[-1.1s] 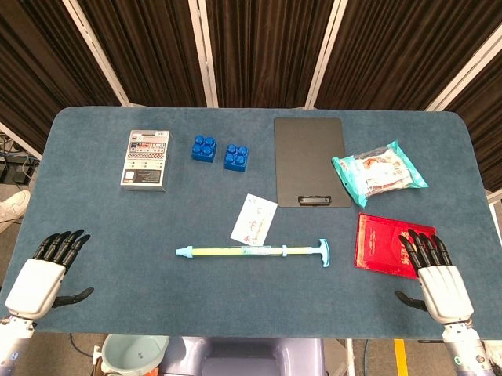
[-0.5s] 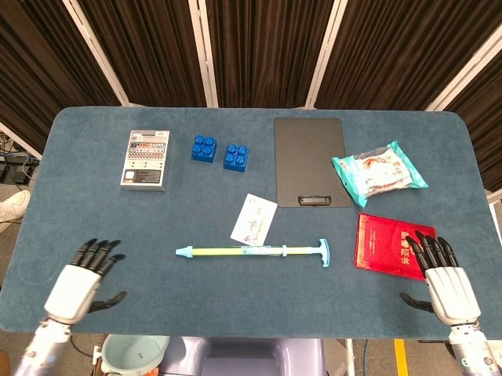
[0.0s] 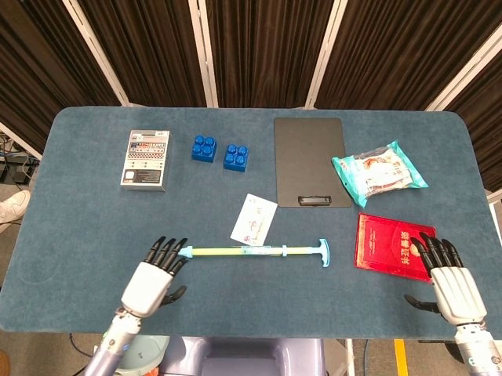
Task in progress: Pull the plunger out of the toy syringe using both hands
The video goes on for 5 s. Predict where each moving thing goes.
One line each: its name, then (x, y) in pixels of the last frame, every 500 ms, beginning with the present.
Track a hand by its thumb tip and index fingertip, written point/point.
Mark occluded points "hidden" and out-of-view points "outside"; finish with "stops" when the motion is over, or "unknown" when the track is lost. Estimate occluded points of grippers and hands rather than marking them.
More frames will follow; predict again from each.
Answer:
blue and yellow toy syringe: (253, 251) (253, 251) (253, 251) (255, 248) (259, 245) (263, 253) (268, 262) (270, 265) (274, 266) stops
left robot hand: (186, 287)/(187, 259) (207, 273)/(209, 247) (209, 262)/(209, 239) (210, 261)/(210, 239) (216, 264)/(215, 243) (219, 272)/(218, 251) (224, 281)/(223, 260) (227, 283)/(227, 262) (233, 286)/(232, 266) (234, 289)/(232, 268) (228, 291)/(226, 271)
right robot hand: (405, 295)/(411, 237) (414, 290)/(424, 231) (412, 288)/(423, 230) (409, 290)/(417, 232) (392, 293)/(397, 242) (342, 288)/(340, 266) (313, 273)/(310, 250) (306, 269)/(302, 245) (308, 264)/(307, 240) (320, 261)/(318, 237) (340, 253)/(336, 229)

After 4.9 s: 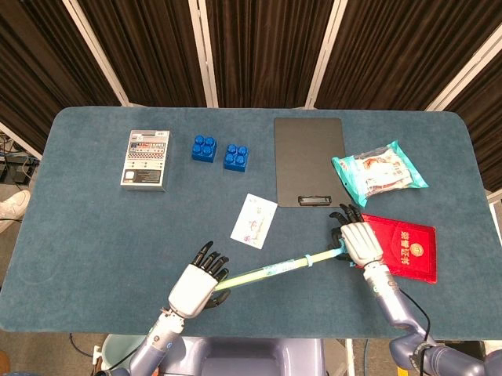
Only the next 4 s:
blue and yellow toy syringe: (275, 269) (277, 268) (279, 265) (279, 261) (275, 255) (271, 253) (272, 255) (270, 258) (266, 252)
left robot hand: (230, 291)/(227, 270) (221, 295)/(218, 274) (211, 299)/(208, 279) (202, 303)/(198, 283) (190, 303)/(187, 281) (179, 304)/(176, 282) (180, 298)/(177, 277) (169, 286)/(175, 255) (146, 284)/(150, 238)
right robot hand: (336, 255)/(333, 231) (353, 246)/(351, 221) (366, 235)/(366, 210) (375, 223)/(376, 198) (375, 207)/(383, 183) (376, 203)/(385, 179) (369, 210)/(379, 189) (369, 243)/(372, 193) (363, 270)/(359, 218)

